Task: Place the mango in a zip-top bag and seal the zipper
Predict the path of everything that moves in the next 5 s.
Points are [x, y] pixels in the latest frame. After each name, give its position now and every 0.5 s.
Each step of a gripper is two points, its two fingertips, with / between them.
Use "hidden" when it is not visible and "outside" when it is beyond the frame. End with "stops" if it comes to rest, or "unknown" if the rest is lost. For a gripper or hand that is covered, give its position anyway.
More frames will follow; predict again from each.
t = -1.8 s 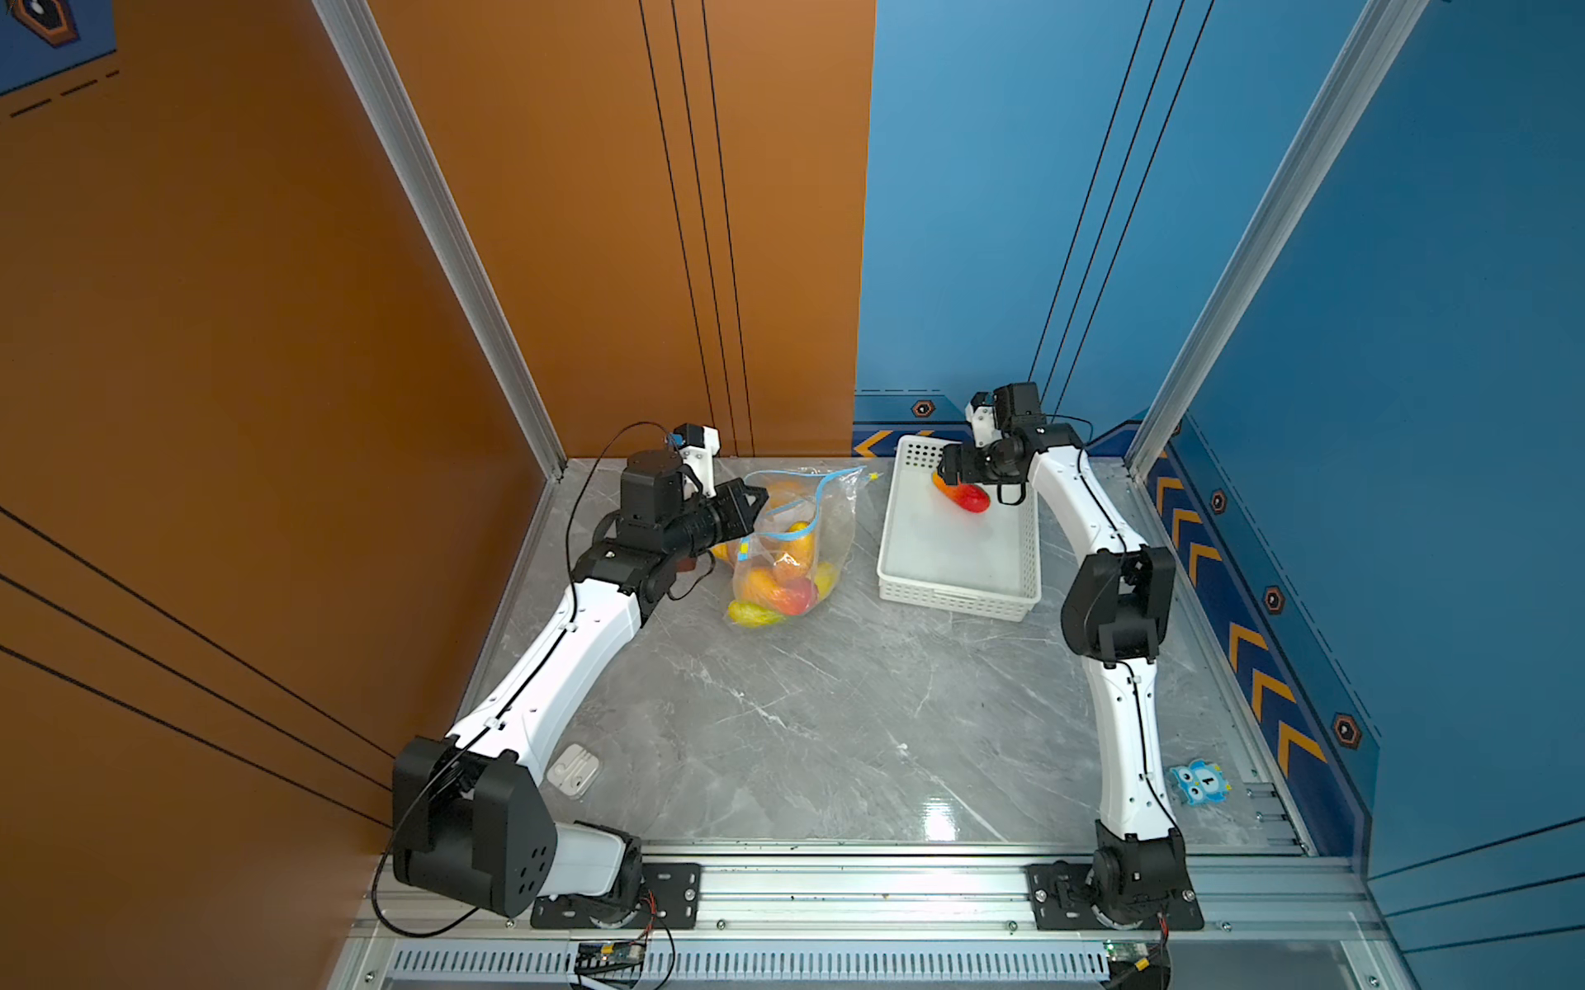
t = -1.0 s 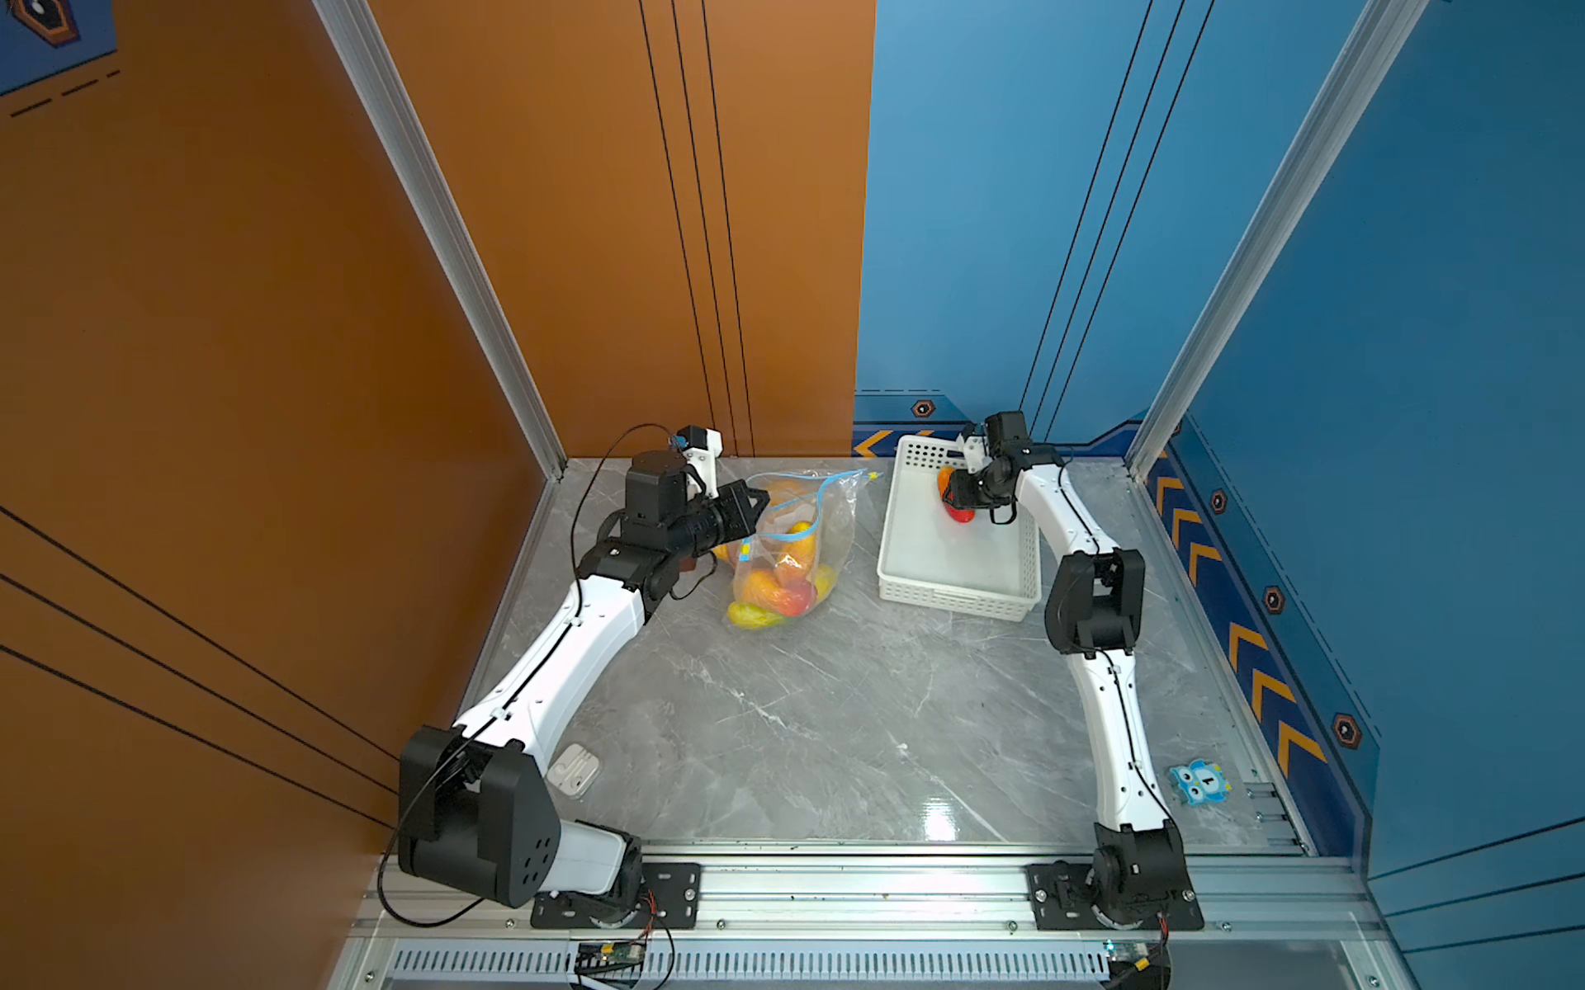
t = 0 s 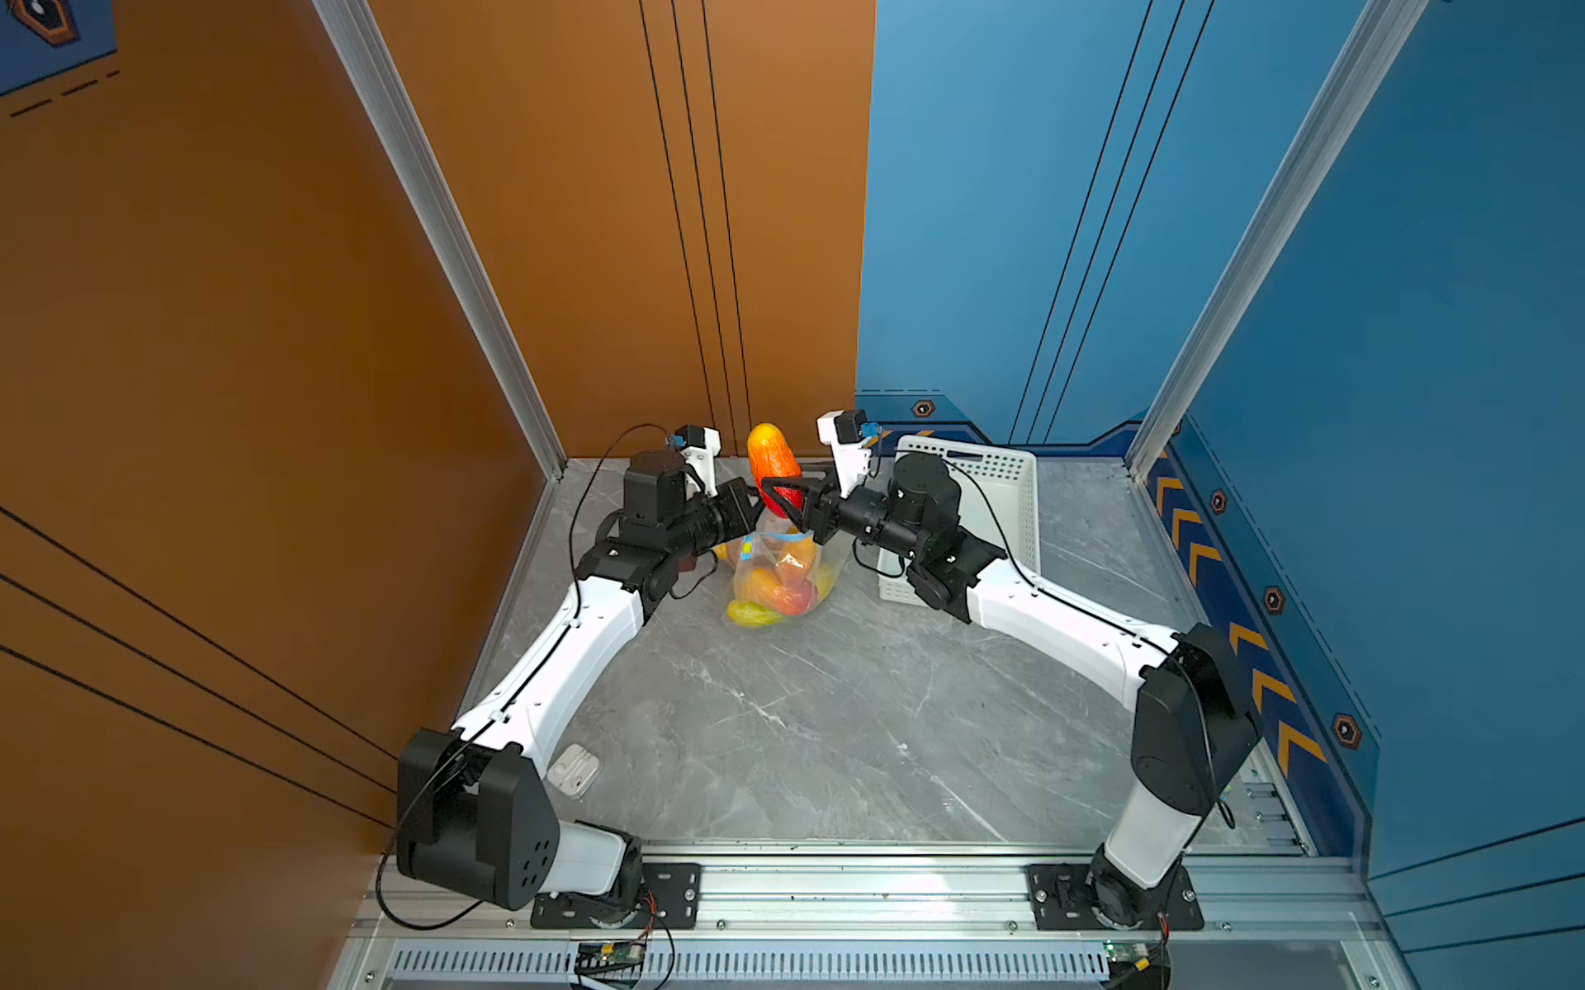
red-orange mango: [775, 468] [790, 524] [802, 563] [807, 569] [807, 576] [819, 573] [822, 572] [830, 570] [836, 567] [839, 567] [823, 586]
clear zip-top bag of fruit with blue zipper: [790, 549] [790, 549] [792, 549] [795, 549] [795, 563] [812, 559] [817, 557] [825, 553] [831, 550] [834, 551] [820, 574]
robot's left gripper: [768, 494]/[768, 494] [768, 493]/[769, 492] [769, 492]/[769, 491] [780, 496]/[781, 496] [759, 497]/[788, 487] [742, 544]/[783, 573] [780, 570]/[803, 598] [789, 538]/[805, 555] [804, 540]/[817, 556] [811, 548]/[814, 553] [792, 499]/[796, 503]
robot's right gripper: [767, 480]/[783, 468] [767, 481]/[796, 462] [831, 468]/[867, 439] [854, 532]/[863, 476] [854, 510]/[854, 510] [885, 493]/[885, 492] [886, 493]/[887, 492] [885, 494]/[886, 493] [892, 485]/[892, 484] [895, 481]/[897, 477] [909, 494]/[916, 475]

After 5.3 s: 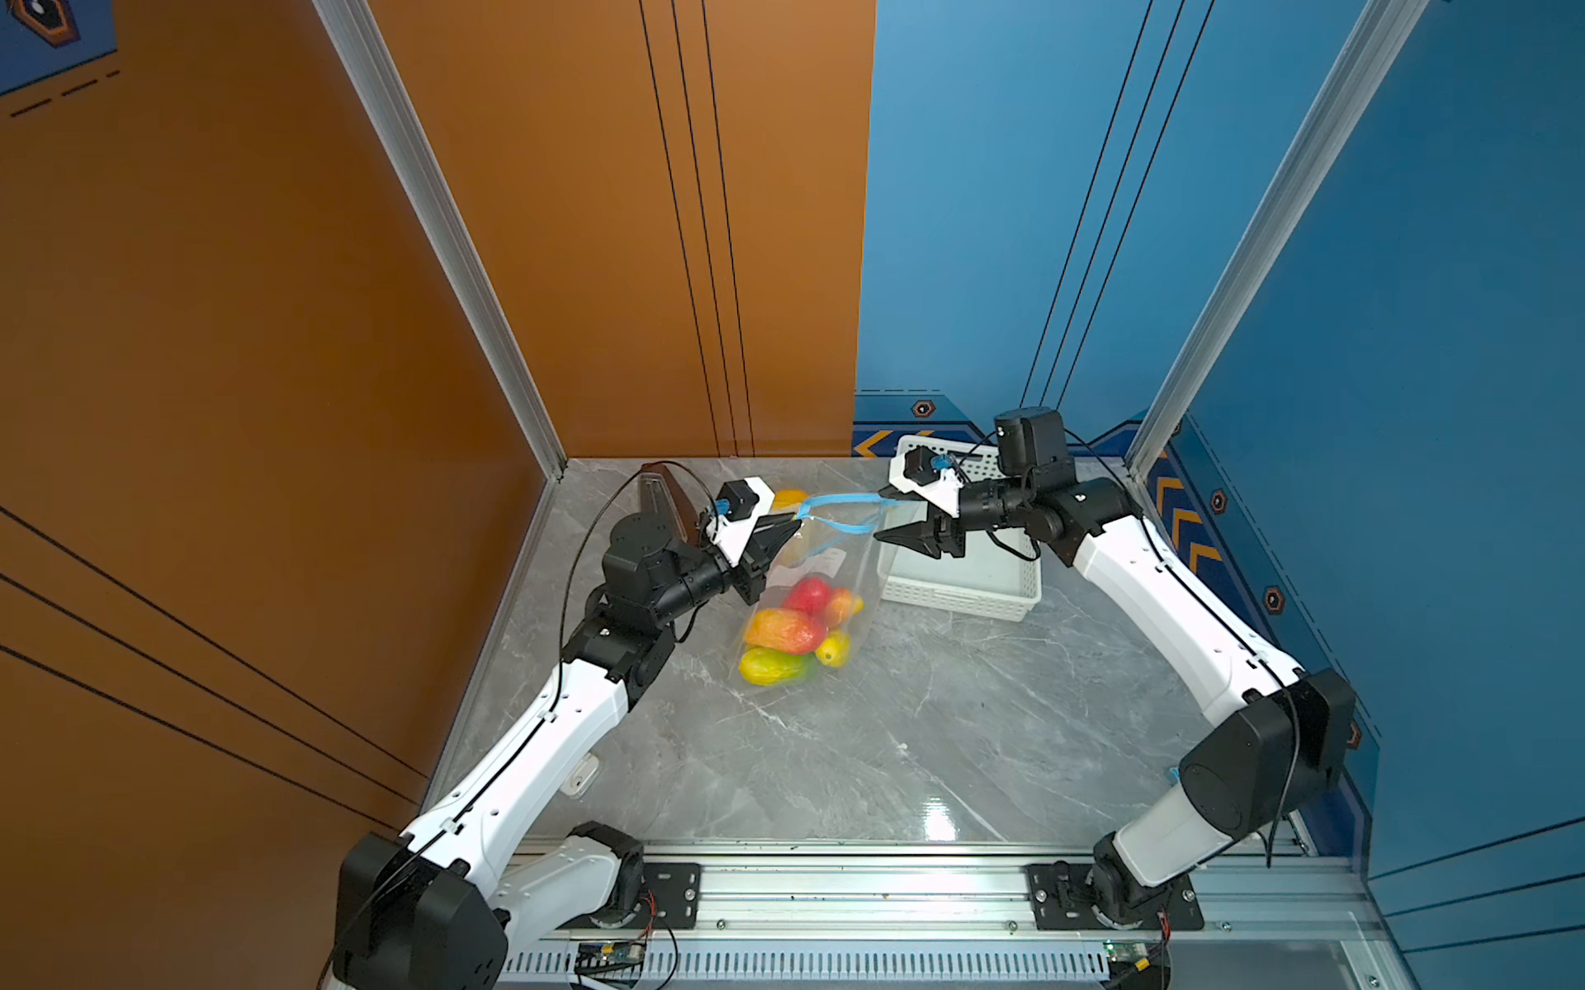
robot's left gripper: [794, 518]/[798, 522] [769, 525]/[790, 548] [727, 521]/[757, 542] [748, 510]/[752, 513] [760, 523]/[761, 523] [766, 527]/[766, 527] [766, 524]/[767, 525] [768, 525]/[768, 525] [765, 524]/[765, 524] [756, 517]/[756, 517] [741, 513]/[741, 514]
robot's right gripper: [877, 535]/[881, 496] [807, 549]/[804, 514] [801, 539]/[801, 522] [802, 530]/[803, 505] [784, 503]/[785, 471] [770, 524]/[768, 504] [770, 529]/[768, 517] [771, 524]/[770, 517] [773, 520]/[773, 516] [817, 518]/[817, 514] [906, 508]/[908, 505]

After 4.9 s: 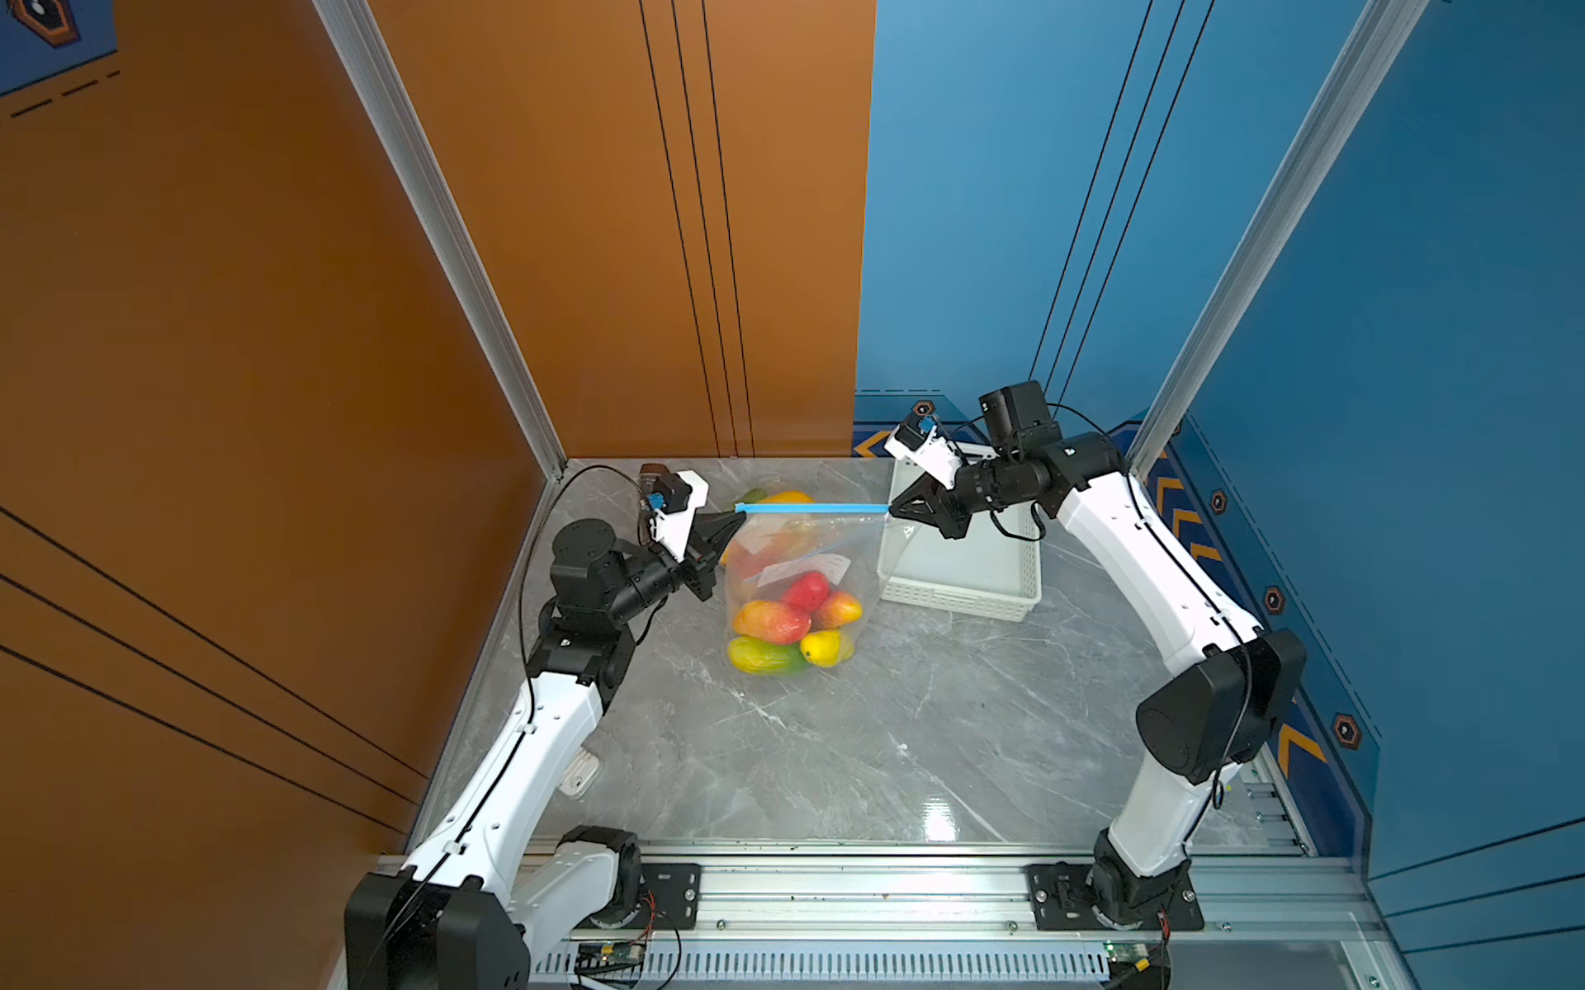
red-orange mango: [805, 596] [812, 594] [820, 598] [830, 607] [851, 661] [878, 740] [866, 690] [857, 678] stops
clear zip-top bag of fruit with blue zipper: [802, 587] [810, 582] [822, 592] [835, 612] [856, 690] [872, 741] [859, 681] [852, 671] stops
robot's left gripper: [742, 514]/[743, 514] [732, 506]/[741, 513] [694, 490]/[741, 510] [615, 537]/[677, 526] [594, 545]/[654, 526] [587, 546]/[647, 525] [582, 547]/[641, 525] [578, 558]/[638, 536] [621, 608]/[679, 604] [638, 600]/[695, 604] [638, 599]/[696, 603]
robot's right gripper: [893, 511]/[895, 507] [917, 502]/[920, 499] [915, 493]/[936, 470] [962, 500]/[1011, 470] [869, 705]/[879, 633] [856, 713]/[863, 649] [837, 616]/[863, 563] [908, 591]/[953, 544] [1047, 620]/[1109, 627] [1041, 590]/[1104, 596] [1033, 600]/[1094, 607]

